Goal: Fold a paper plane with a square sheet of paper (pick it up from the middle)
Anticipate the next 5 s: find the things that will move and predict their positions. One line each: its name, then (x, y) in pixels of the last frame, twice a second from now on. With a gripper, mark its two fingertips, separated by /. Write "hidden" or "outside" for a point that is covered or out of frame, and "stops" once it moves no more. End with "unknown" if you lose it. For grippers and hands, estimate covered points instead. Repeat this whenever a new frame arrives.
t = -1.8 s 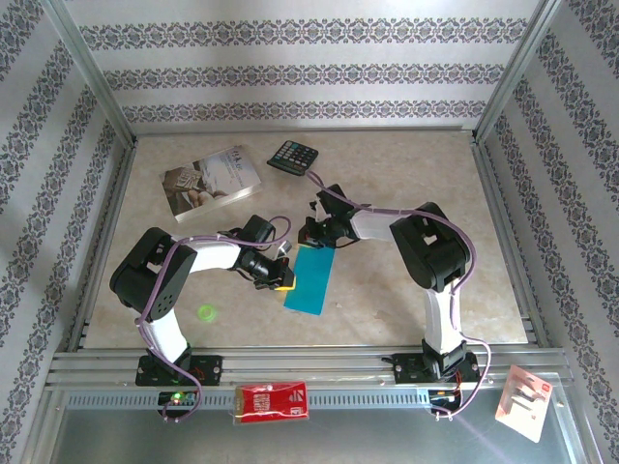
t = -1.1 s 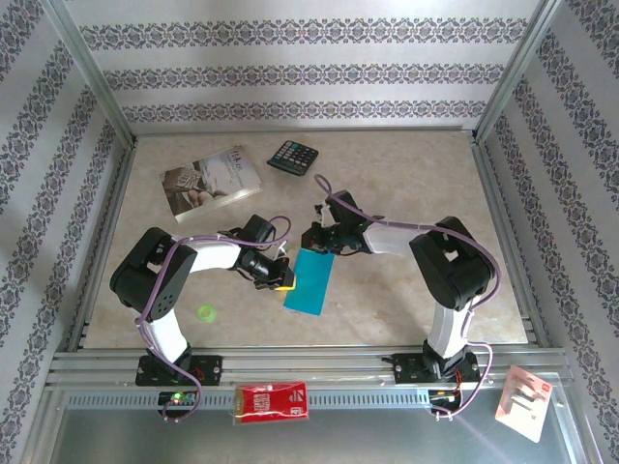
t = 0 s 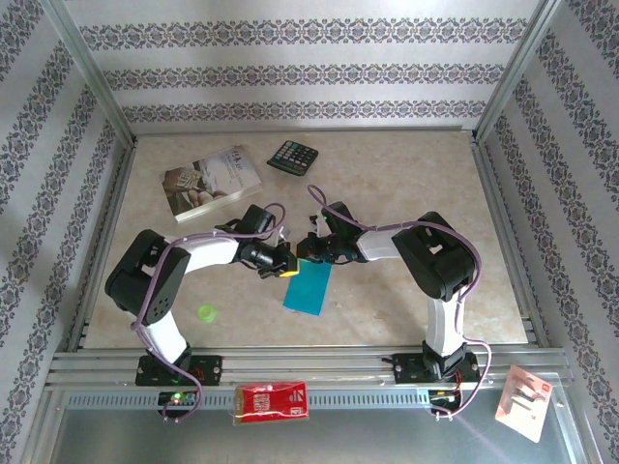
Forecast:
blue folded paper: (309, 279) (310, 279) (311, 278) (312, 277) (312, 277) (311, 276) (311, 276) (313, 274) (319, 268) (319, 274) (318, 274)
robot's left gripper: (298, 272)/(298, 272) (297, 275)/(297, 275) (293, 292)/(293, 292) (294, 302)/(294, 302) (294, 309)/(294, 309) (288, 303)/(292, 302) (293, 264)/(298, 262) (306, 256)/(307, 256) (301, 256)/(306, 254) (309, 255)/(312, 254) (308, 267)/(308, 267)
robot's right gripper: (297, 255)/(297, 255) (297, 255)/(297, 255) (297, 255)/(297, 255) (297, 255)/(297, 255) (296, 255)/(297, 255) (296, 253)/(296, 253) (326, 245)/(329, 246) (321, 262)/(324, 263) (319, 249)/(321, 250) (324, 258)/(326, 259) (325, 258)/(327, 259)

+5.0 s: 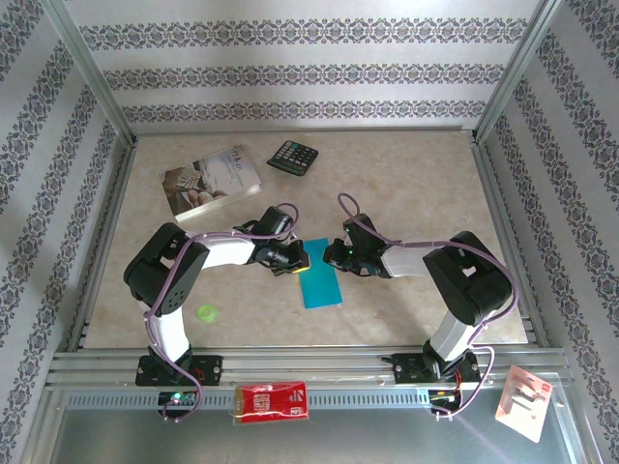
blue folded paper: (318, 274) (318, 273) (317, 268) (316, 264) stops
robot's right gripper: (325, 258)/(327, 259) (328, 252)/(333, 254) (333, 282)/(340, 285) (330, 285)/(337, 288) (325, 283)/(332, 286) (321, 279)/(329, 282) (318, 276)/(327, 279) (316, 266)/(326, 269) (317, 258)/(327, 261) (320, 257)/(329, 261) (327, 263)/(327, 263)

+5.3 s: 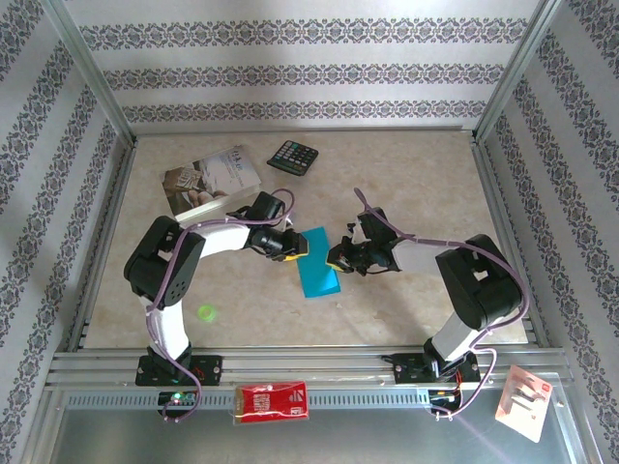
blue folded paper: (316, 262) (316, 263) (316, 263) (316, 262) (317, 261) (315, 260) (314, 260) (314, 261) (315, 265) (324, 275) (323, 276)
robot's left gripper: (300, 255)/(307, 253) (299, 253)/(306, 251) (296, 260)/(304, 258) (297, 260)/(305, 258) (311, 274)/(327, 284) (316, 275)/(333, 294) (323, 279)/(327, 284) (325, 283)/(325, 283) (322, 284)/(322, 284) (331, 288)/(331, 288) (329, 289)/(329, 289)
robot's right gripper: (327, 262)/(327, 263) (326, 262)/(328, 263) (326, 261)/(329, 264) (326, 263)/(327, 263) (327, 262)/(327, 262) (326, 261)/(326, 261) (326, 262)/(326, 262) (327, 263)/(327, 264) (333, 253)/(338, 260) (328, 243)/(333, 247) (323, 255)/(327, 257)

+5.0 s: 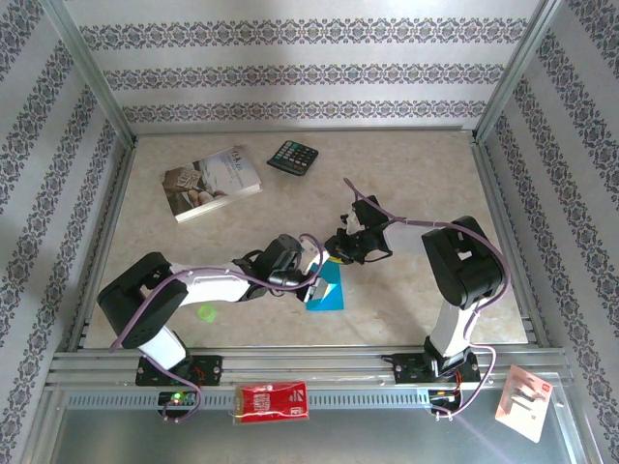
robot's left gripper: (329, 289)/(329, 289) (324, 284)/(324, 284) (318, 281)/(318, 281) (312, 282)/(312, 282) stops

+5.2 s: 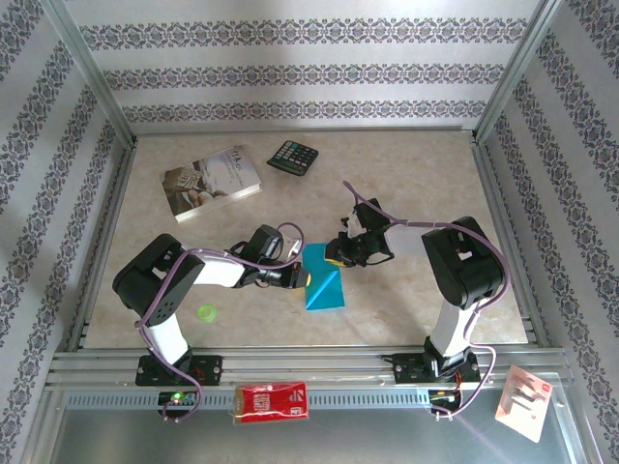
robot's right gripper: (325, 258)/(329, 260) (324, 249)/(328, 252) (326, 276)/(326, 277) (306, 301)/(306, 301) (304, 300)/(304, 300) (305, 303)/(305, 303) (303, 302)/(303, 303) (304, 307)/(305, 307) (304, 309)/(305, 309) (311, 291)/(311, 291) (312, 291)/(312, 291)

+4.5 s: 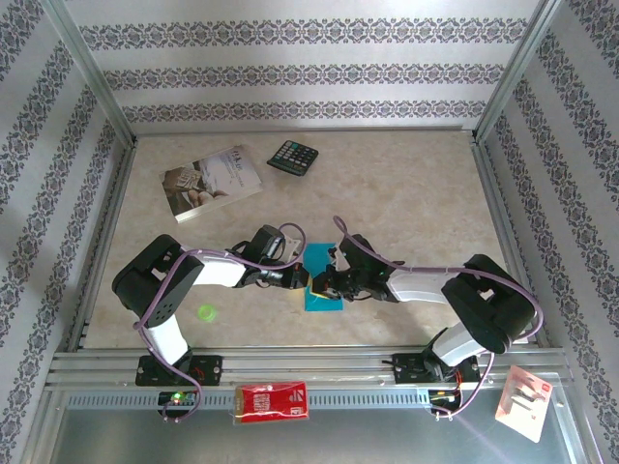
robot's right gripper: (311, 291)/(311, 291) (311, 291)/(312, 291) (315, 283)/(315, 283) (323, 281)/(323, 281) (324, 276)/(324, 276) (331, 274)/(331, 274) (332, 274)/(332, 274) (328, 276)/(328, 276) (318, 280)/(318, 280) (322, 276)/(322, 276) (322, 277)/(322, 277)

